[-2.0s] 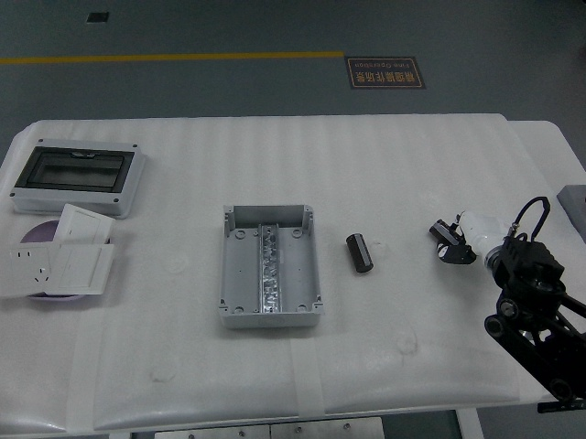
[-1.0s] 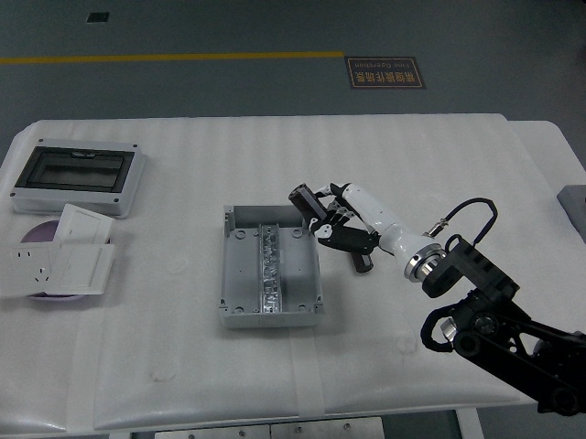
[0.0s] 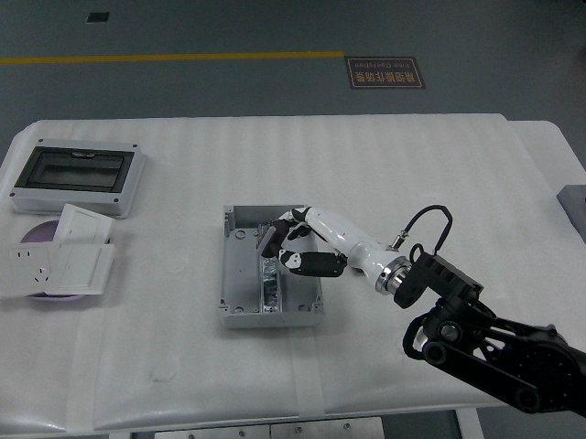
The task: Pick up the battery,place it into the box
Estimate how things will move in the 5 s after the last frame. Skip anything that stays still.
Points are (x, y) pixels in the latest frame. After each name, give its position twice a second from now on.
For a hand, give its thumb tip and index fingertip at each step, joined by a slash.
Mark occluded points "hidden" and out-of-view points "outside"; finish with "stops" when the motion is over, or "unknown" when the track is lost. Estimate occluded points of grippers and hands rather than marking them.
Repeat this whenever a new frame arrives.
black cylindrical battery: (273, 239) (305, 266) stops
black cylindrical battery: (359, 252) (359, 252) (359, 252) (359, 252) (359, 252) (359, 252) (359, 252) (361, 253) (361, 256) (358, 252) (354, 241)
right robot hand: (277, 252)/(274, 224) (275, 248)/(273, 233) (351, 233)/(353, 214) (383, 266)/(375, 221) (384, 269)/(362, 213) (362, 281)/(343, 225) (355, 270)/(343, 219) (357, 272)/(345, 226) (357, 273)/(345, 232) (355, 269)/(343, 231) (353, 254)/(339, 215)

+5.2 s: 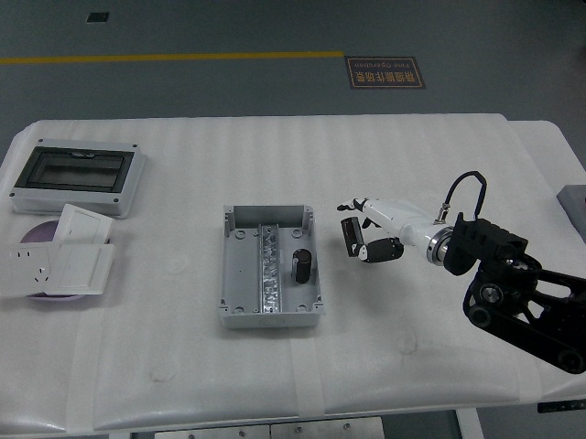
right robot hand: (353, 249)/(338, 209) (318, 211)/(308, 194) (341, 228)/(327, 198) (367, 248)/(342, 196) (363, 254)/(332, 207) (359, 254)/(328, 213) (357, 253)/(329, 219) (357, 242)/(335, 219) (351, 205)/(340, 201) (366, 227)/(355, 212) (367, 259)/(353, 205)

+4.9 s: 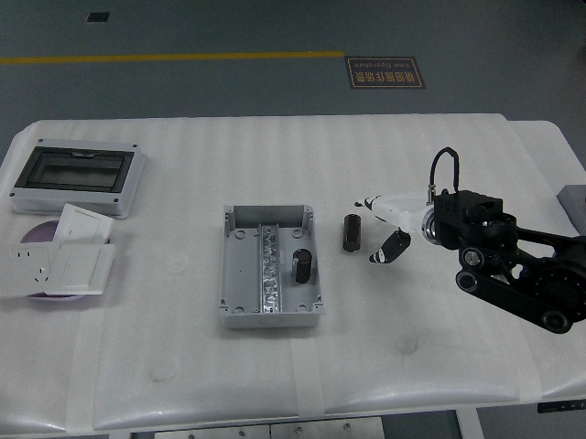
black cylindrical battery: (353, 233) (353, 233) (355, 235) (358, 236) (325, 220) (268, 212) (262, 230) (274, 237) (270, 261) (269, 265) (269, 265)
right robot hand: (370, 259)/(355, 204) (356, 259)/(347, 205) (348, 256)/(344, 211) (349, 253)/(347, 220) (318, 238)/(314, 201) (265, 232)/(257, 189) (257, 249)/(249, 203) (273, 257)/(261, 201) (268, 249)/(264, 193) (330, 153)/(348, 94) (422, 91)/(453, 49)

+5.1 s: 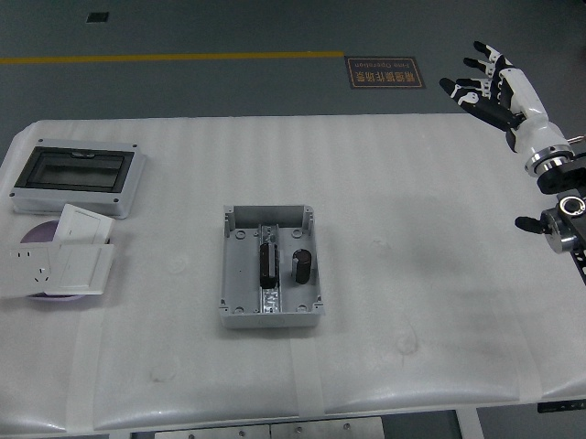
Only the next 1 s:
right robot hand: (441, 81)/(474, 44) (511, 74)/(529, 58) (580, 114)/(582, 65)

